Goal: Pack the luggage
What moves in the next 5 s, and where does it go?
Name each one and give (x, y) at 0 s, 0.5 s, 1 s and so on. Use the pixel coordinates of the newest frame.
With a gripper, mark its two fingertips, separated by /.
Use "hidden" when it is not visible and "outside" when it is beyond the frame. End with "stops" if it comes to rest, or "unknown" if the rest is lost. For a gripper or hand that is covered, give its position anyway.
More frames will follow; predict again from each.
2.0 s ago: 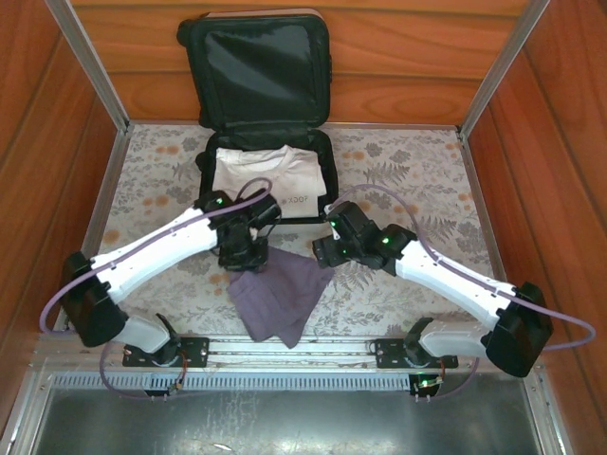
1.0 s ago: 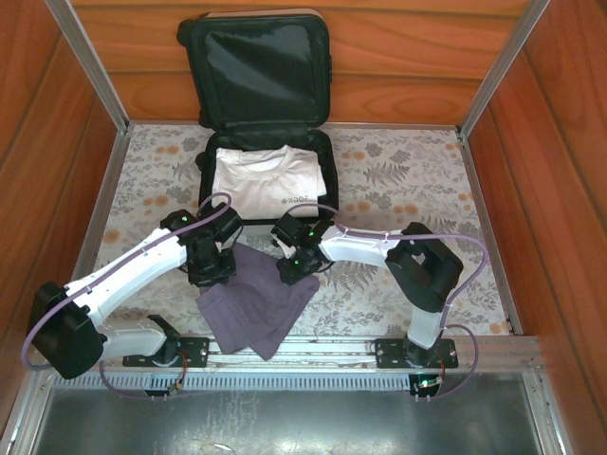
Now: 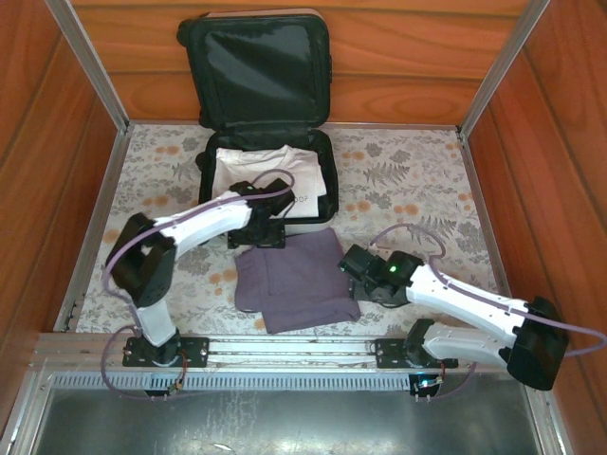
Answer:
purple shirt: (296, 282) (296, 282) (296, 282) (315, 279) (314, 275) (275, 188) (268, 181) stops
robot's left gripper: (240, 243)/(274, 243) (204, 269)/(239, 257) (229, 294)/(255, 272) (277, 285)/(287, 275) (276, 270)/(280, 267) (231, 185)/(237, 183) (232, 171)/(238, 170) (200, 158)/(232, 154) (216, 134)/(223, 132) (228, 177)/(242, 172) (197, 98)/(221, 95)
robot's right gripper: (356, 287)/(386, 291) (332, 258)/(361, 260) (322, 259)/(346, 260) (317, 257)/(332, 258) (323, 252)/(327, 252) (292, 171)/(297, 170) (288, 161)/(292, 160) (314, 136)/(338, 137) (314, 133)/(320, 133) (307, 158)/(314, 158) (309, 99)/(330, 93)

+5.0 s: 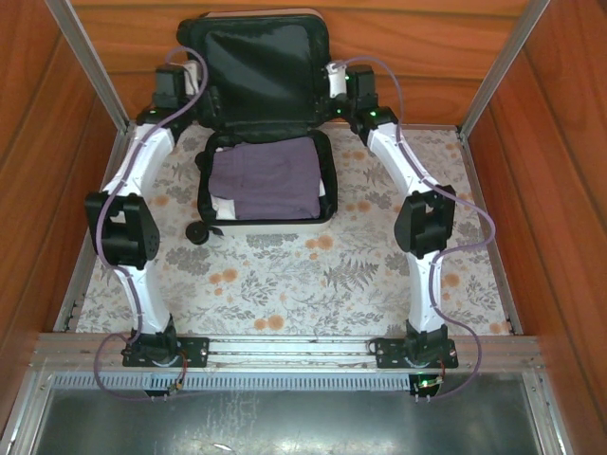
purple shirt: (267, 180) (267, 180) (267, 180) (269, 175) (272, 168) hidden hidden hidden hidden hidden hidden
pale hard-shell suitcase: (263, 122) (263, 122) (263, 122) (262, 119) (261, 127) (263, 156) (263, 156) (263, 156) (274, 162) (347, 144) (364, 142)
robot's left gripper: (199, 99)/(222, 96) (179, 126)/(203, 121) (234, 238)/(244, 233) (259, 238)/(264, 234) (276, 216)/(279, 212) (259, 238)/(271, 231) (131, 172)/(143, 164) (171, 173)/(180, 168) (217, 200)/(222, 198) (347, 204)/(365, 202) (278, 149)/(316, 160)
robot's right gripper: (308, 100)/(330, 94) (319, 51)/(334, 44) (322, 48)/(327, 45) (325, 50)/(325, 50) (323, 74)/(323, 74) (368, 163)/(391, 166) (351, 186)/(367, 191) (350, 200)/(363, 205) (364, 205)/(382, 211) (385, 202)/(410, 207) (378, 197)/(408, 204)

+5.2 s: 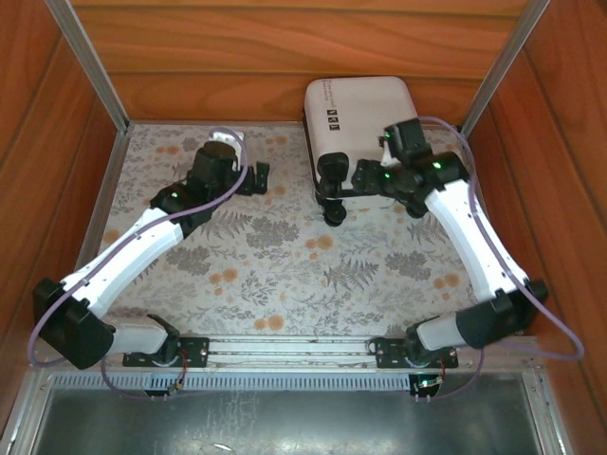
pale hard-shell suitcase: (365, 142) (365, 142) (364, 144) (355, 155) (343, 167) (342, 169) (342, 170) (335, 174) (329, 176) stops
robot's left gripper: (233, 161)/(269, 167) (233, 195)/(265, 200) (238, 207)/(269, 209) (272, 219)/(288, 231) (295, 219)/(305, 233) (306, 226)/(308, 228) (311, 234)/(311, 234) (320, 238)/(320, 238) (330, 237)/(330, 237) (336, 239)/(336, 239) (336, 239)/(337, 239)
robot's right gripper: (352, 180)/(383, 187) (315, 179)/(342, 180) (323, 186)/(337, 184) (315, 203)/(329, 201) (307, 220)/(321, 217) (309, 220)/(323, 217) (305, 222)/(319, 221) (282, 224)/(297, 223) (256, 210)/(277, 208) (355, 228)/(387, 227) (368, 227)/(394, 225)

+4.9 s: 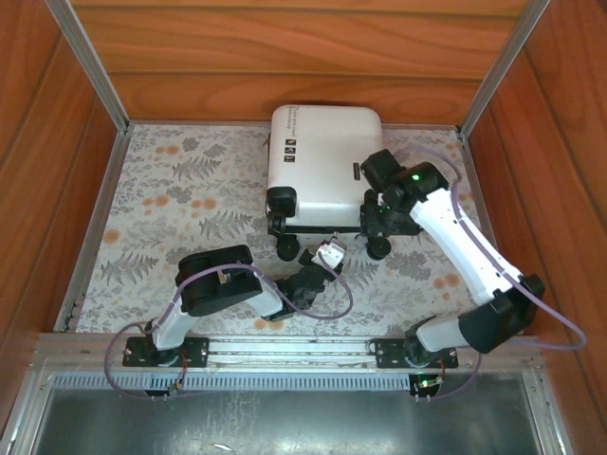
pale hard-shell suitcase: (326, 176) (326, 176) (306, 176) (288, 175) (280, 175) (277, 174) (275, 173) stops
robot's left gripper: (337, 239)/(337, 239) (336, 239)/(337, 239) (337, 239)/(337, 239) (338, 237)/(339, 237) (344, 229)/(360, 239) (343, 223)/(371, 249) (288, 190)/(323, 210) (287, 224)/(316, 236) (299, 226)/(320, 231) (300, 228)/(315, 231) (297, 225)/(311, 227)
robot's right gripper: (369, 230)/(400, 229) (374, 221)/(387, 218) (363, 223)/(376, 222) (321, 226)/(335, 227) (306, 225)/(326, 227) (347, 205)/(379, 205) (375, 220)/(411, 221) (339, 247)/(361, 243) (324, 260)/(344, 249) (311, 260)/(327, 248) (309, 243)/(318, 239)

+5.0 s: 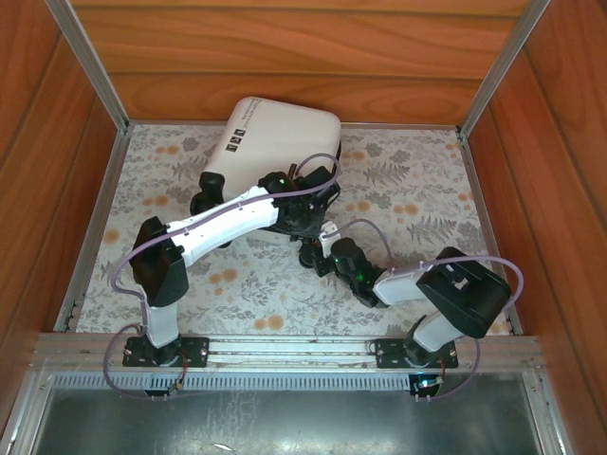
pale hard-shell suitcase: (272, 172) (272, 172) (271, 173) (269, 186) (271, 205) (273, 204) stops
robot's left gripper: (297, 225)/(312, 227) (296, 224)/(310, 226) (293, 226)/(307, 230) (272, 243)/(284, 251) (252, 266)/(261, 278) (259, 264)/(268, 275) stops
robot's right gripper: (309, 243)/(318, 239) (322, 241)/(322, 241) (332, 229)/(332, 229) (352, 196)/(352, 196) (378, 172)/(386, 173) (332, 232)/(347, 226) (324, 241)/(339, 234) (335, 232)/(342, 229) (328, 238)/(344, 230) (330, 240)/(346, 231) (328, 240)/(341, 233)

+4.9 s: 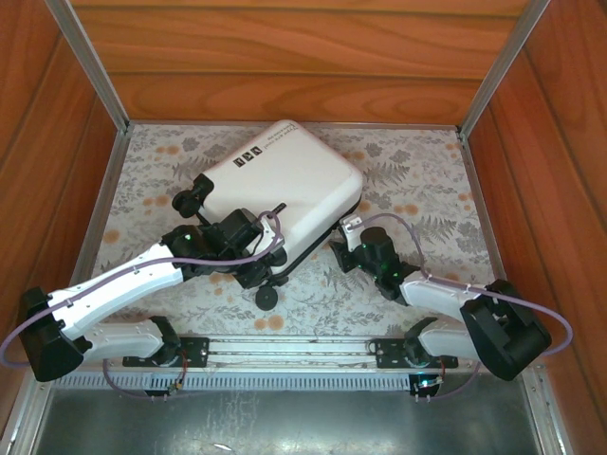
pale hard-shell suitcase: (276, 202) (276, 202) (279, 202) (289, 203) (293, 203) (291, 202) (286, 199) (285, 197) (287, 196) (282, 194) (286, 198)
robot's left gripper: (262, 262)/(271, 274) (262, 262)/(271, 274) (263, 262)/(272, 273) (268, 262)/(276, 274) (269, 261)/(276, 273) (270, 259)/(277, 272) (263, 257)/(269, 271) (261, 251)/(265, 268) (263, 248)/(265, 265) (266, 243)/(264, 260) (264, 249)/(261, 285)
robot's right gripper: (329, 243)/(342, 236) (329, 235)/(337, 231) (341, 230)/(342, 230) (368, 225)/(368, 225) (380, 217)/(381, 217) (382, 205)/(382, 205) (375, 201)/(375, 201) (374, 197)/(374, 197) (370, 187)/(370, 187) (358, 175)/(362, 172) (360, 151)/(371, 146)

